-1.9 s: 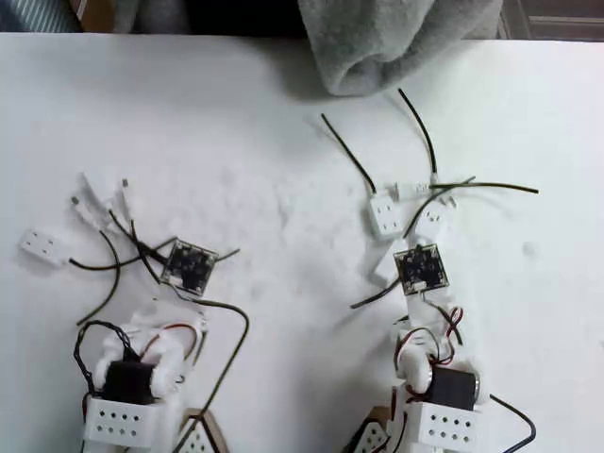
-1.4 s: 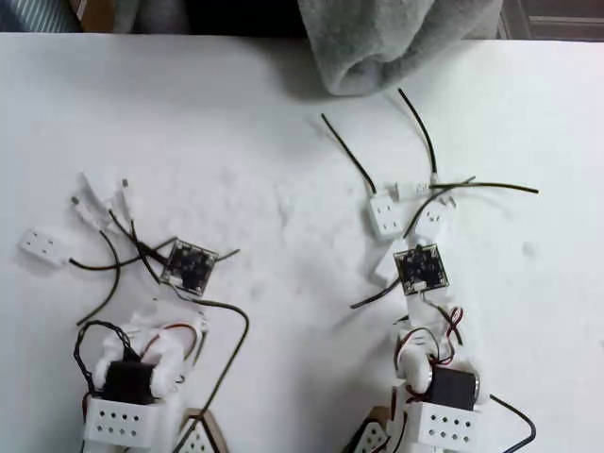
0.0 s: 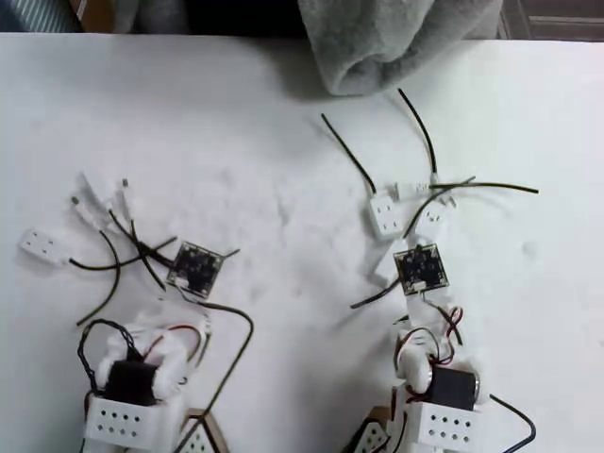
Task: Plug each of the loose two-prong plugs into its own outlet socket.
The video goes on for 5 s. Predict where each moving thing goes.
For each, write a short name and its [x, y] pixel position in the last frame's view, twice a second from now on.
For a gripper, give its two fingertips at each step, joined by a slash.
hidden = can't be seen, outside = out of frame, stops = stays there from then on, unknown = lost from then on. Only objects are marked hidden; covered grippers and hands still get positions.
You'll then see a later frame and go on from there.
white socket with black cord: [377, 200] [377, 200] [377, 200] [377, 200] [375, 199] [370, 195] [325, 187] [300, 183] stops
white socket with black cord: [401, 246] [401, 246] [401, 246] [401, 246] [399, 245] [390, 240] [344, 234] [291, 247] [277, 256] stops
left gripper: [182, 277]/[190, 280] [196, 281]/[203, 284] [201, 282]/[209, 286] [201, 282]/[209, 286] [201, 282]/[209, 286] [201, 282]/[209, 286] [201, 282]/[209, 286] [201, 282]/[209, 286] [201, 282]/[209, 286] [178, 276]/[188, 278] [62, 239]/[87, 234]
right gripper: [417, 262]/[426, 261] [430, 235]/[472, 229] [435, 202]/[493, 196] [372, 227]/[432, 217] [357, 238]/[414, 231] [361, 245]/[406, 237] [307, 252]/[346, 237] [261, 256]/[302, 236] [281, 240]/[326, 223] [353, 224]/[401, 219] [355, 233]/[402, 227]

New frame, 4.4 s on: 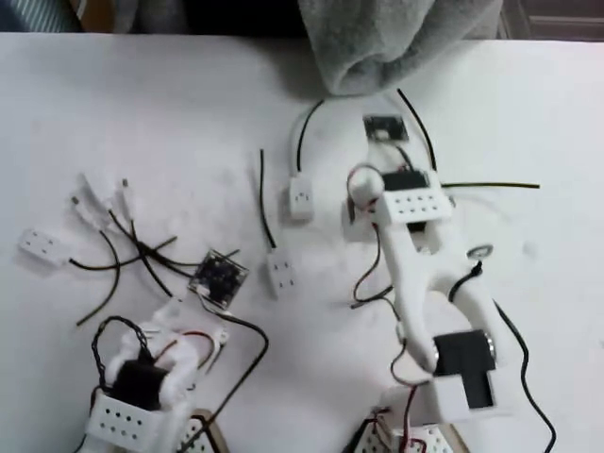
white two-prong plug with black cord: [97, 236] [97, 236] [97, 236] [97, 236] [97, 236] [97, 236] [97, 236] [97, 236] [94, 237] [79, 227] [64, 218]
left gripper: [201, 283]/[209, 287] [85, 246]/[107, 243] [12, 217]/[43, 210] [22, 219]/[53, 211] [59, 222]/[89, 209] [72, 216]/[102, 201] [62, 217]/[91, 203] [68, 226]/[94, 215] [83, 224]/[98, 218] [67, 212]/[82, 206] [52, 200]/[65, 193]
right gripper: [353, 223]/[401, 217] [355, 231]/[402, 225] [356, 236]/[402, 230] stops

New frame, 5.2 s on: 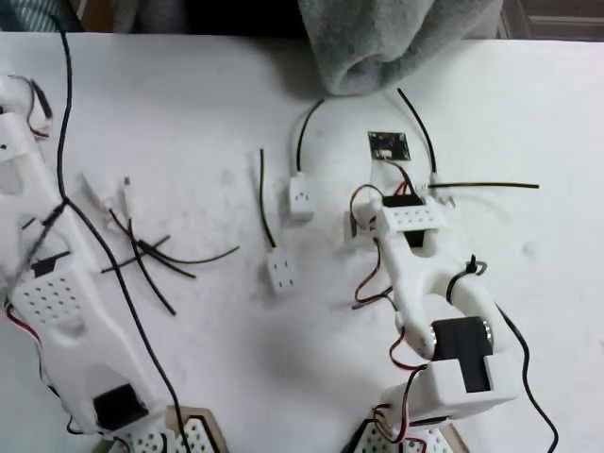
white two-prong plug with black cord: [33, 175] hidden [54, 154] [163, 165] [255, 217] [263, 229] [264, 230] [264, 230] [266, 231] stops
left gripper: [24, 151]/[37, 145] outside [40, 117]/[57, 111] [162, 143]/[190, 141] [257, 193]/[285, 197] [270, 203]/[293, 210] [270, 206]/[293, 212] stops
right gripper: [356, 236]/[402, 230] [356, 236]/[402, 230] [356, 236]/[402, 230] [356, 236]/[402, 230] [356, 233]/[393, 228] [368, 142]/[379, 139] [277, 243]/[285, 237] [242, 250]/[250, 244] [267, 191]/[276, 186] [316, 128]/[324, 125] [257, 149]/[265, 144]

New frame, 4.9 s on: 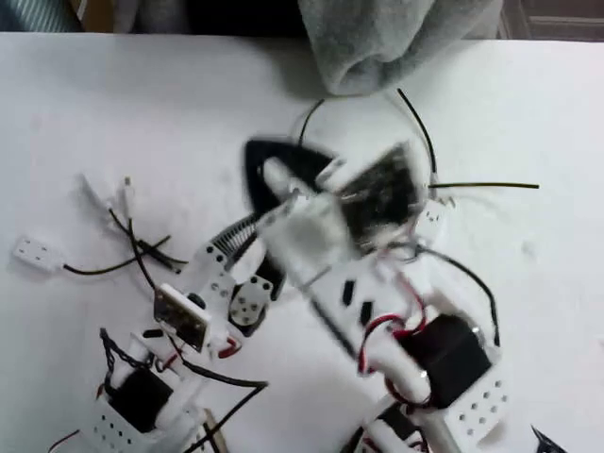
white two-prong plug with black cord: [266, 232] [279, 240] [274, 232] [212, 201] hidden hidden hidden [258, 226] [259, 232] stops
left gripper: [270, 208]/[291, 214] [289, 210]/[301, 219] [280, 207]/[294, 213] [213, 173]/[229, 176] [227, 165]/[241, 171] [240, 178]/[252, 186] [251, 207]/[262, 215] [263, 235]/[272, 244] [269, 250]/[279, 259] stops
right gripper: [245, 143]/[254, 139] [303, 170]/[311, 166] [346, 160]/[355, 157] [407, 216]/[416, 214] [417, 239]/[426, 238] [424, 248]/[434, 248] [429, 248]/[439, 249] [435, 248]/[444, 249] [464, 252]/[473, 254] [482, 252]/[491, 255] [482, 251]/[491, 254]

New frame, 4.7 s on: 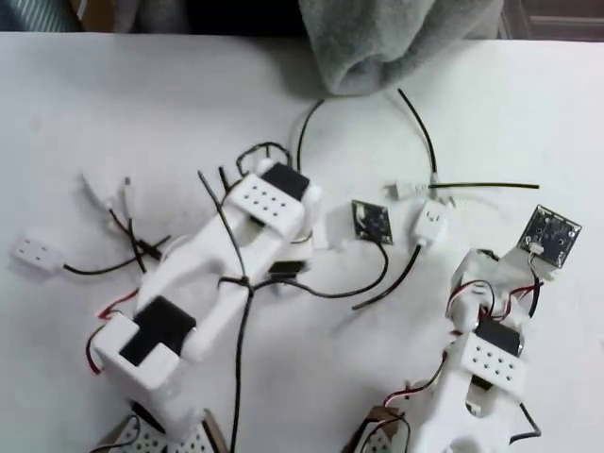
white two-prong plug with black cord: [259, 234] [263, 235] [267, 237] [271, 240] [271, 239] [267, 237] [267, 244] [267, 249] [264, 246] [253, 247] [237, 252]
left gripper: [270, 250]/[279, 260] [273, 251]/[282, 260] [276, 252]/[285, 261] [279, 255]/[288, 264] [279, 254]/[288, 264] [276, 252]/[285, 261] [277, 257]/[286, 267] [277, 258]/[292, 273] [273, 249]/[310, 281] [261, 250]/[312, 276] [252, 254]/[304, 274]

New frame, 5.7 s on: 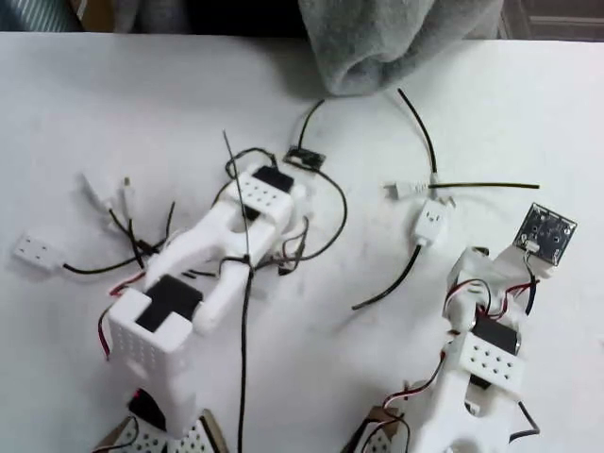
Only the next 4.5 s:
white socket with black cord: [263, 256] [230, 166] [229, 139] [234, 143] stops
white two-prong plug with black cord: [210, 264] [192, 153] [180, 130] [183, 141] [186, 145] stops
left gripper: [241, 260]/[282, 274] [212, 157]/[247, 176] [200, 139]/[224, 160] [204, 131]/[237, 155] [197, 100]/[232, 124] [109, 162]/[147, 175] [3, 251]/[44, 250] [3, 268]/[42, 260] [14, 267]/[53, 255] [26, 265]/[65, 251]
right gripper: [477, 248]/[485, 251] [477, 248]/[485, 251] [476, 249]/[484, 252] [473, 248]/[482, 251] [471, 247]/[480, 249] [468, 246]/[477, 248] [465, 245]/[474, 247] [465, 245]/[474, 247] [461, 244]/[469, 246] [456, 243]/[464, 245]

